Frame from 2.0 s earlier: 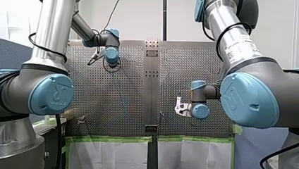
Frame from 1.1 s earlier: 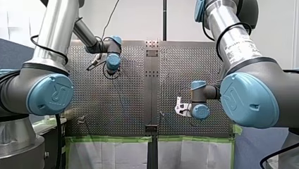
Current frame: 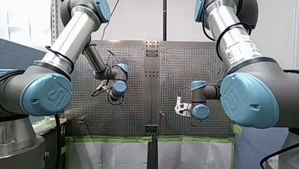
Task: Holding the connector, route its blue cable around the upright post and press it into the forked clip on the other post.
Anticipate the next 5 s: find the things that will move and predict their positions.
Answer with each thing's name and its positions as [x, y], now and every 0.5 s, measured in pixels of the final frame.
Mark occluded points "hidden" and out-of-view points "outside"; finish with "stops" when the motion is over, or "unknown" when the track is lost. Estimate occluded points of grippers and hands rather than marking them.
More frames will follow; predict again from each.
thin blue cable with connector: [135, 116] [135, 116] [135, 116] [135, 117] [135, 117] [135, 117] [135, 117] [136, 118] [138, 118] [140, 118] [141, 118]
robot's left gripper: [115, 98] [115, 101] [119, 105] [122, 114] [126, 116] [125, 119] [129, 118] [134, 121] [145, 123] [152, 123] [152, 123]

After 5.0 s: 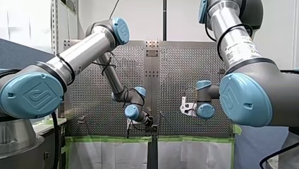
robot's left gripper: [152, 123] [153, 122] [152, 120] [151, 119] [154, 117] [153, 116] [152, 117] [151, 117] [152, 116] [152, 115] [153, 118]
robot's right gripper: [195, 108] [192, 112] [190, 115] [189, 114] [188, 115] [186, 115] [185, 115] [186, 116] [187, 116] [188, 116] [190, 117]

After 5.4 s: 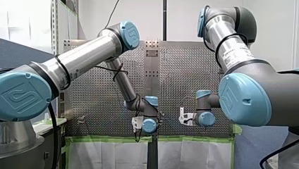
robot's right gripper: [191, 119] [194, 120] [193, 119] [193, 117] [194, 116] stops

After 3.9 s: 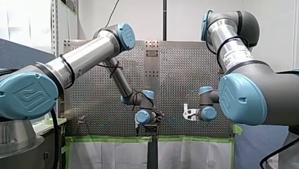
robot's left gripper: [158, 118] [158, 118] [159, 117] [159, 118] [159, 118] [158, 115] [156, 111] [150, 110] [146, 106] [142, 103] [138, 97]

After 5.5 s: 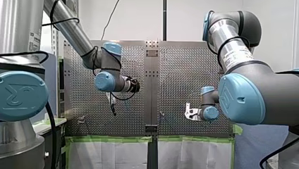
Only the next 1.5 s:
robot's left gripper: [138, 87] [138, 75] [136, 80] [136, 82]
robot's right gripper: [197, 116] [196, 116] [196, 116] [197, 108]

